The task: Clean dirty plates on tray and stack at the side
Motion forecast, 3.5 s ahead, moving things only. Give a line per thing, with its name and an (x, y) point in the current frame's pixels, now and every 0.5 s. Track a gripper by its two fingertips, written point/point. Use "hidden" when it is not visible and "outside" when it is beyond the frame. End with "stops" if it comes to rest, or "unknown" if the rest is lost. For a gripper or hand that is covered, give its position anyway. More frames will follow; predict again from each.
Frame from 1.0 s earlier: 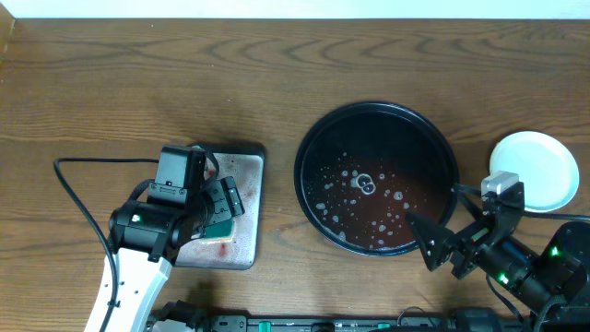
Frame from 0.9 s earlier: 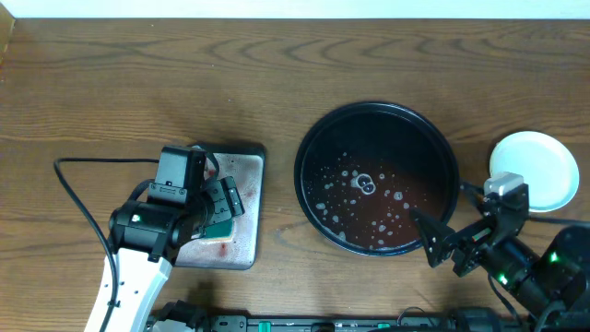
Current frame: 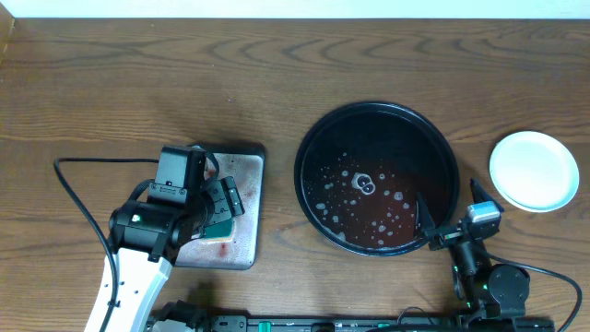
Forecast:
robot's left gripper: (199, 205)/(237, 193) (199, 205)/(237, 193) (189, 203)/(228, 191) (152, 187)/(194, 180) (162, 186)/(200, 181) (167, 191)/(204, 186) stops

